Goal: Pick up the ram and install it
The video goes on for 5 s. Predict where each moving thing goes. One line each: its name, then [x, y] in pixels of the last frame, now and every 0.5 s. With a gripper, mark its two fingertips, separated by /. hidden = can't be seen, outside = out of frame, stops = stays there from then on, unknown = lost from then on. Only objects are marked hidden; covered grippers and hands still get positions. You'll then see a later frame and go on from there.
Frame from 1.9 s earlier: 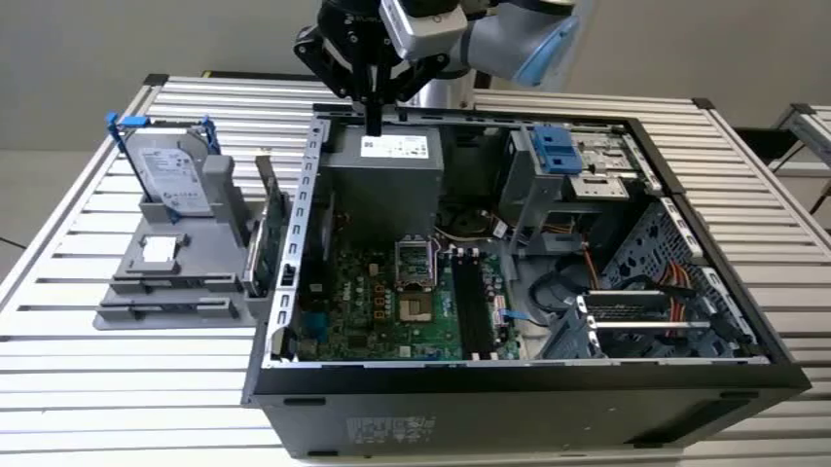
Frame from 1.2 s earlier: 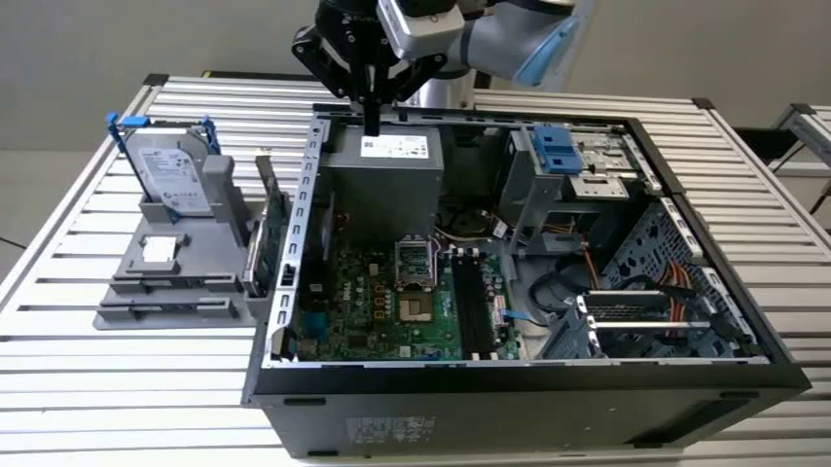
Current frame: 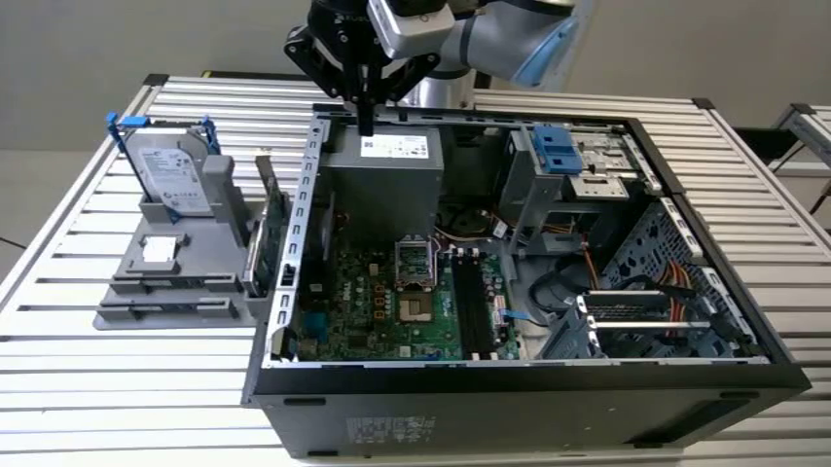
gripper: [368, 129]/[368, 129] [366, 129]/[366, 129] [364, 129]/[364, 129] [362, 129]/[362, 129] [359, 129]/[359, 129] [356, 129]/[356, 129] [353, 129]/[353, 129] [350, 129]/[350, 129] [346, 129]/[346, 129] [343, 129]/[343, 129] [339, 129]/[339, 129]

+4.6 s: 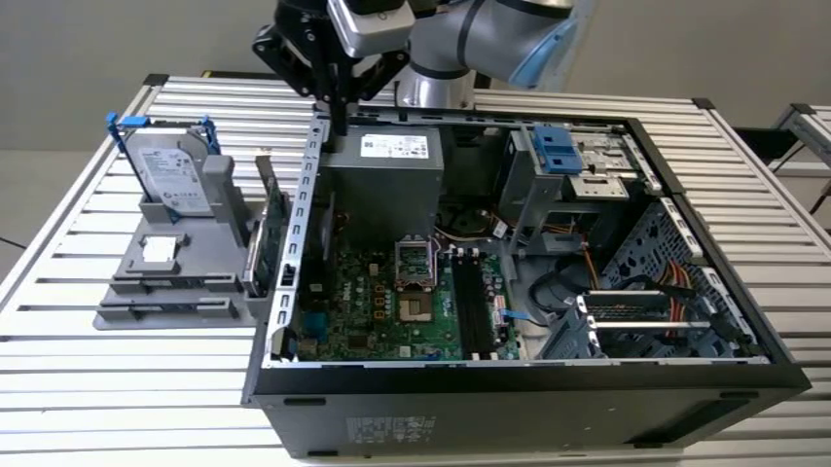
gripper: [342, 129]/[342, 129] [339, 129]/[339, 129] [335, 129]/[335, 129] [332, 128]/[332, 128] [329, 128]/[329, 128] [325, 128]/[325, 128] [322, 128]/[322, 128] [319, 128]/[319, 128] [316, 128]/[316, 128] [312, 128]/[312, 128] [308, 128]/[308, 128]

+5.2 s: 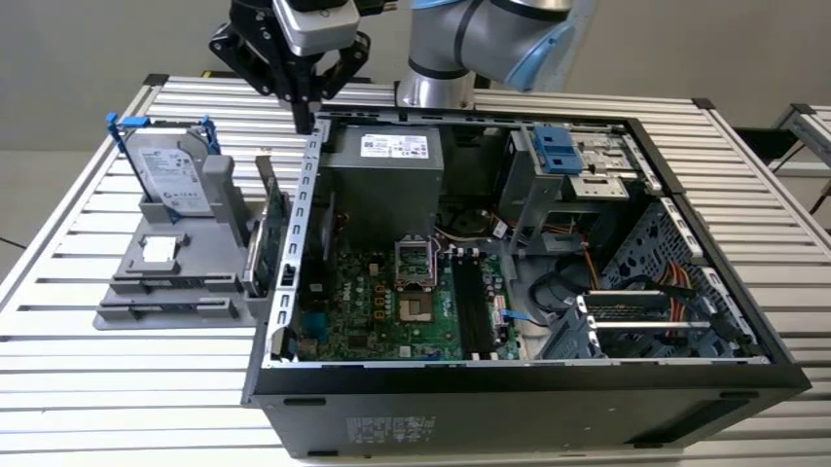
gripper: [307, 128]/[307, 128] [303, 128]/[303, 128] [300, 127]/[300, 127] [297, 127]/[297, 127] [294, 127]/[294, 127] [290, 127]/[290, 127] [287, 127]/[287, 127] [284, 127]/[284, 127] [281, 127]/[281, 127] stops

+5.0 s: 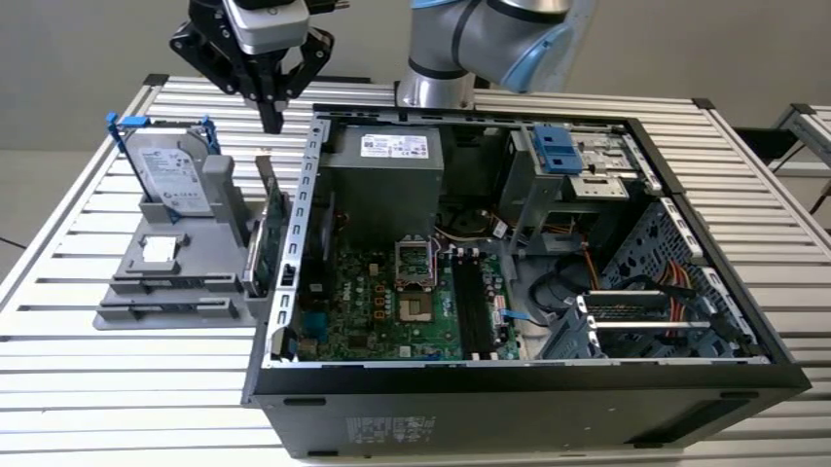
gripper: [275, 127]/[275, 127] [273, 127]/[273, 127] [270, 127]/[270, 127] [268, 126]/[268, 126] [266, 126]/[266, 126] [263, 126]/[263, 126] [261, 126]/[261, 126] [259, 126]/[259, 126] [256, 126]/[256, 126] [251, 126]/[251, 126] [245, 126]/[245, 126]

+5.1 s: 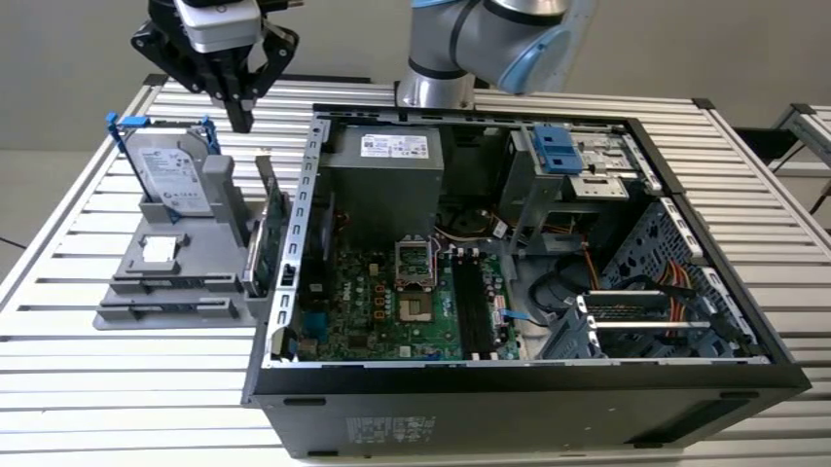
gripper: [244, 126]/[244, 126] [238, 126]/[238, 126] [232, 126]/[232, 126] [227, 125]/[227, 125] [222, 125]/[222, 125] [217, 125]/[217, 125] [214, 125]/[214, 125] [212, 125]/[212, 125] stops

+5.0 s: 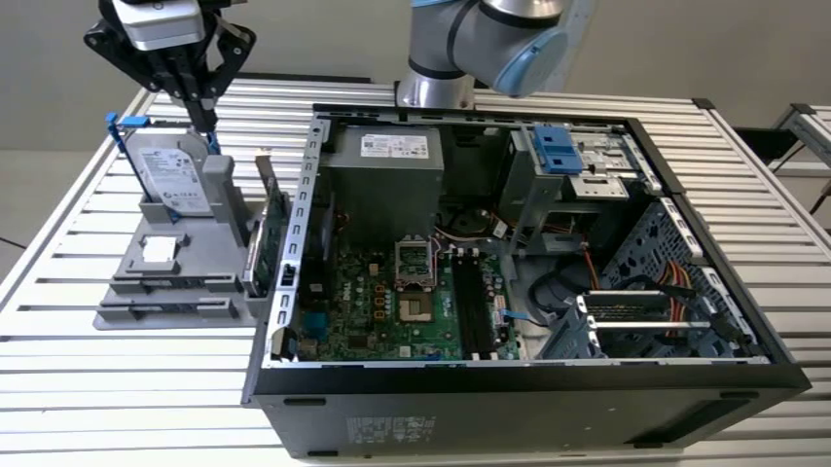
gripper: [207, 125]/[207, 125] [204, 125]/[204, 125] [204, 125]/[204, 125] [202, 125]/[202, 125] [198, 124]/[198, 124] [194, 124]/[194, 124] [189, 124]/[189, 124] [184, 124]/[184, 124] [178, 124]/[178, 124] [172, 124]/[172, 124] [167, 124]/[167, 124]

